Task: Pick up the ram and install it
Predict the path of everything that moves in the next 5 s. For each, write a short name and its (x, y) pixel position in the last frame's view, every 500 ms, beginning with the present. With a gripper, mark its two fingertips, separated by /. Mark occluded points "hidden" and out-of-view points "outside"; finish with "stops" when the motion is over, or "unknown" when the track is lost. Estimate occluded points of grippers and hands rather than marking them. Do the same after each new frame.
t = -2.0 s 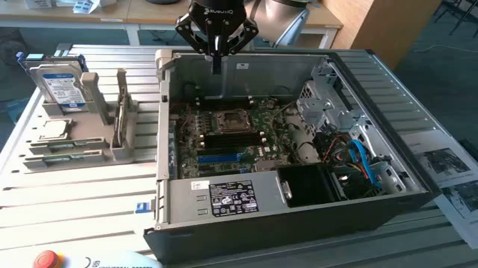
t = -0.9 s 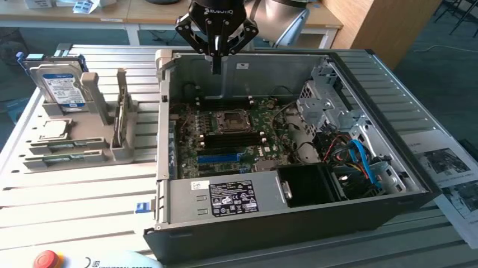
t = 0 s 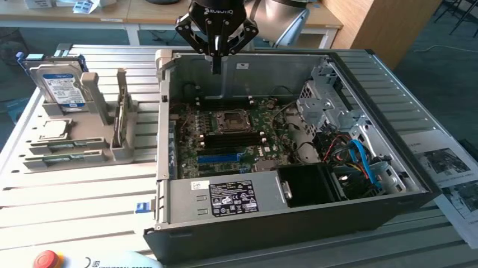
gripper: (215, 73)/(215, 73) (213, 73)/(213, 73) (209, 73)/(208, 73) (202, 74)/(202, 74) (196, 74)/(196, 74) (189, 74)/(189, 74) (181, 74)/(181, 74) (173, 75)/(173, 75) (165, 75)/(165, 75) (157, 75)/(157, 75) (149, 75)/(148, 75)

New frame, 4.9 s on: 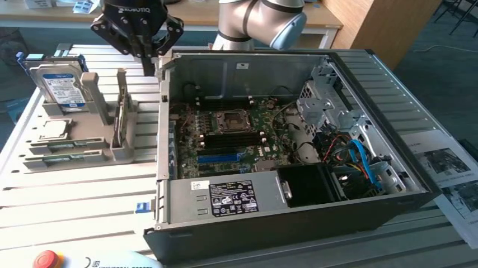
gripper: (150, 75)/(150, 75) (142, 76)/(142, 76) (135, 76)/(134, 76) (127, 76)/(126, 76) (118, 77)/(117, 77) (109, 77)/(109, 77) (101, 77)/(101, 77) (93, 78)/(93, 78) (84, 78)/(83, 78) (73, 78)/(73, 78) (63, 79)/(62, 79)

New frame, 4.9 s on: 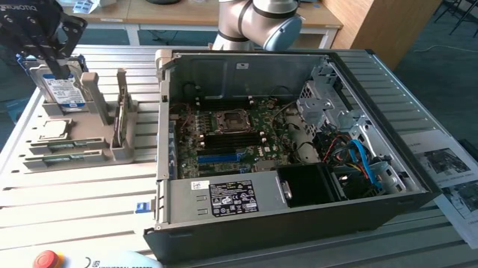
gripper: (65, 79)/(64, 79) (54, 79)/(54, 79) (46, 80)/(45, 79) (38, 80)/(38, 80) (37, 80)/(37, 80) (37, 80)/(37, 80) (37, 79)/(37, 79) (36, 77)/(36, 77) (35, 76)/(35, 76) stops

